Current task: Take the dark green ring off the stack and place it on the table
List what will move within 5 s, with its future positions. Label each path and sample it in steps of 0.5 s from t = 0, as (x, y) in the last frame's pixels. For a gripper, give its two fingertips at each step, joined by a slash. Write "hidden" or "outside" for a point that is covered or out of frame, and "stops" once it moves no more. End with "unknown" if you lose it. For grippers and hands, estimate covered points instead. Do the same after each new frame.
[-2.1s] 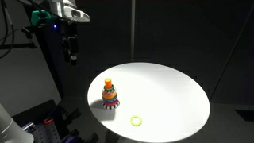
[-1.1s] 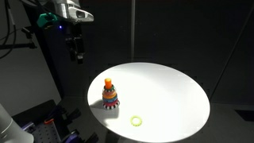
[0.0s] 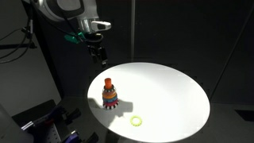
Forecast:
dark green ring: (109, 87) (109, 87) (109, 87) (109, 87) (109, 87) (109, 87) (109, 87) (109, 87) (109, 87) (110, 86) (111, 81)
gripper: (103, 69)/(96, 64) (103, 70)/(96, 65) (104, 76)/(97, 70) (108, 82)/(101, 76) (109, 87)/(102, 81) (110, 90)/(102, 84) (110, 91)/(104, 84) (111, 91)/(105, 84) (111, 91)/(106, 86) (111, 90)/(106, 85) (113, 84)/(108, 79)

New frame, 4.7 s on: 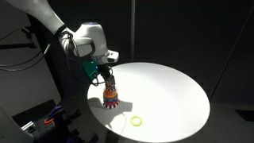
dark green ring: (110, 85) (111, 77) (116, 81) (121, 88) (125, 100) (130, 111) (129, 117) (126, 120) (126, 122) stops
gripper: (112, 88)/(107, 83) (114, 80)/(108, 75) (119, 81)/(114, 76) (123, 92)/(118, 85) (127, 104)/(122, 97) (133, 117)/(128, 109) (130, 122)/(126, 114) (129, 124)/(123, 113) (124, 123)/(119, 112) (118, 113)/(113, 104) (114, 96)/(109, 88)

